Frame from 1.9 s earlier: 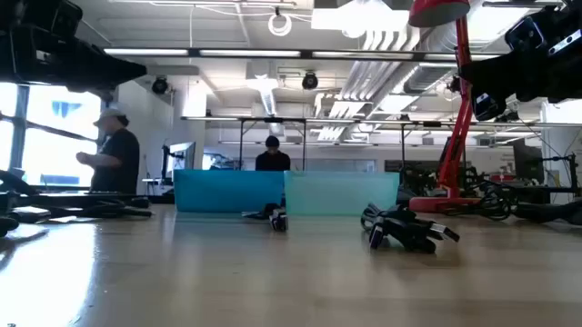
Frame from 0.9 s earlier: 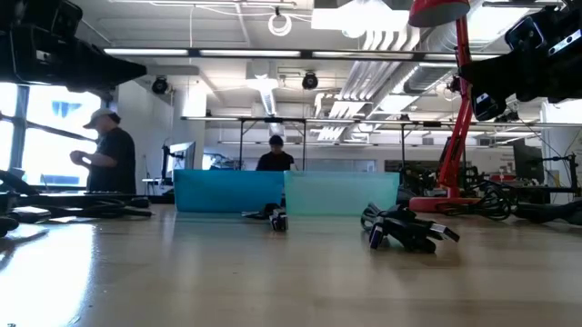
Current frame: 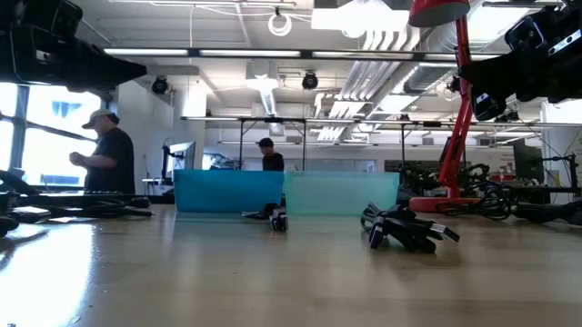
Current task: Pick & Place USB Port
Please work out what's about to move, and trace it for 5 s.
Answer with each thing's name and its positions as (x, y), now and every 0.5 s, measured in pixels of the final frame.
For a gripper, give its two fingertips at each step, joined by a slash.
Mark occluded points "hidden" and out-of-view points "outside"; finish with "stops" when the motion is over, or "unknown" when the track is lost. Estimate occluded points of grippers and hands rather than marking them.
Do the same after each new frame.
robot's right gripper: (459, 72)/(459, 72) (459, 72)/(459, 72) (454, 69)/(454, 69) outside outside (437, 72)/(439, 76) (458, 160)/(465, 161) (460, 182)/(470, 183) (463, 201)/(474, 198) (469, 224)/(478, 220) (466, 220)/(467, 220)

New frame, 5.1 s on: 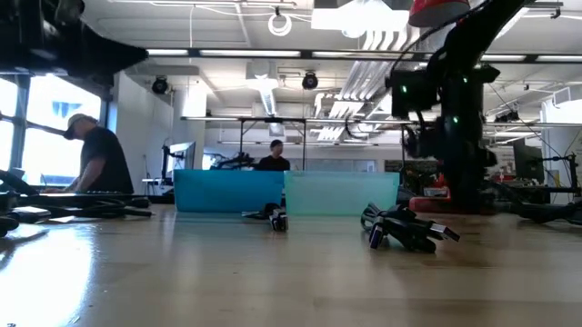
robot's left gripper: (146, 50)/(146, 50) (141, 12)/(141, 12) outside outside outside outside outside outside outside outside (214, 54)/(213, 55)
robot's right gripper: (454, 211)/(456, 211) (396, 80)/(398, 82) outside outside outside outside outside outside outside outside outside

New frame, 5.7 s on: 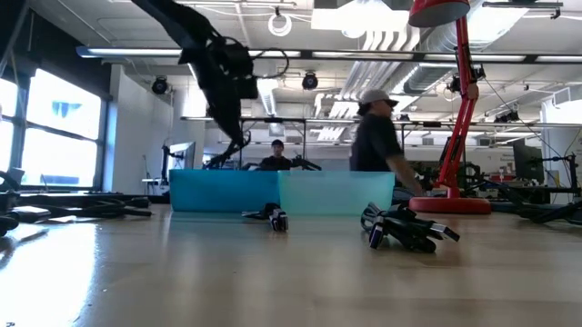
short black folded cable: (125, 203) (125, 203) (125, 203) (125, 203) (125, 203) (127, 203) (132, 203) (162, 162) (198, 111) (224, 106) (229, 143)
robot's left gripper: (239, 145)/(239, 144) (238, 159)/(238, 158) (218, 135)/(212, 138) (141, 107)/(134, 104) (122, 164)/(120, 164) (120, 191)/(120, 194) (119, 210)/(117, 212) (110, 175)/(110, 175) (201, 70)/(201, 70) (226, 113)/(225, 113) (229, 156)/(227, 154)

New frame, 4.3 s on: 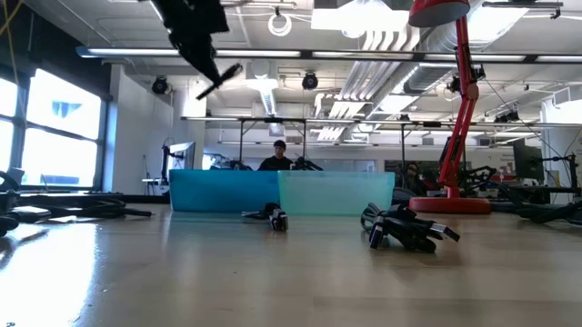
short black folded cable: (220, 81) (229, 143) hidden hidden hidden hidden hidden hidden hidden hidden hidden
black bundled USB cable: (87, 210) (87, 210) (87, 210) (87, 210) (87, 210) (87, 210) (80, 209) (82, 185) (125, 93) hidden hidden
robot's left gripper: (218, 86)/(218, 85) (227, 145)/(226, 144) (232, 152)/(228, 149) (168, 97)/(160, 83) (130, 66)/(117, 59) (64, 148)/(52, 146) (67, 199)/(63, 203) (63, 211)/(63, 211) (168, 56)/(168, 56) outside outside

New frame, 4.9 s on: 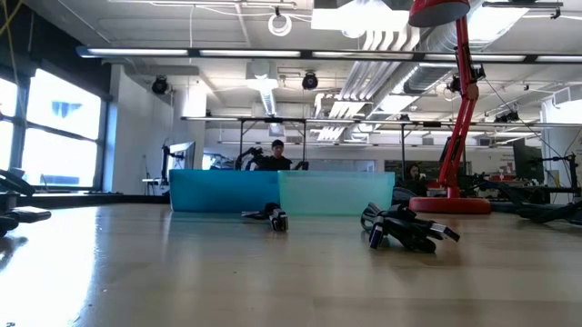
robot's left gripper: outside outside outside outside outside outside outside (192, 9)/(185, 9) (186, 18)/(178, 17) stops
robot's right gripper: outside outside outside outside outside (350, 17)/(351, 18) (328, 96)/(328, 96) (327, 156)/(327, 156) (314, 154)/(319, 156) (339, 72)/(344, 81) (477, 49)/(487, 57)

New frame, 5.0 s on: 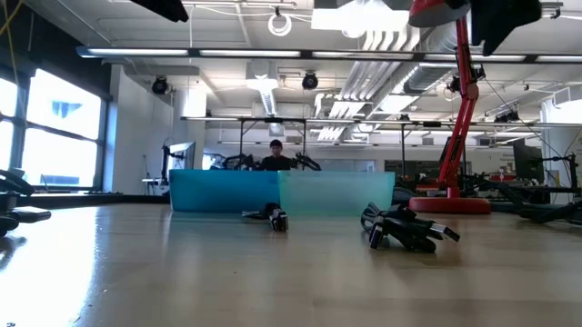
black bundled USB cable: (554, 213) (554, 213) (554, 213) (553, 213) (552, 212) (554, 210) (555, 209) (555, 209) (555, 209) (552, 208) (523, 191)
robot's right gripper: (477, 49)/(487, 57) (540, 126)/(553, 125) (572, 209)/outside (559, 216)/(569, 212) (567, 221)/(567, 221) (499, 179)/(499, 179) (505, 170)/(505, 170) (521, 161)/(524, 164) (567, 186)/(559, 185) outside (510, 191)/(510, 191)

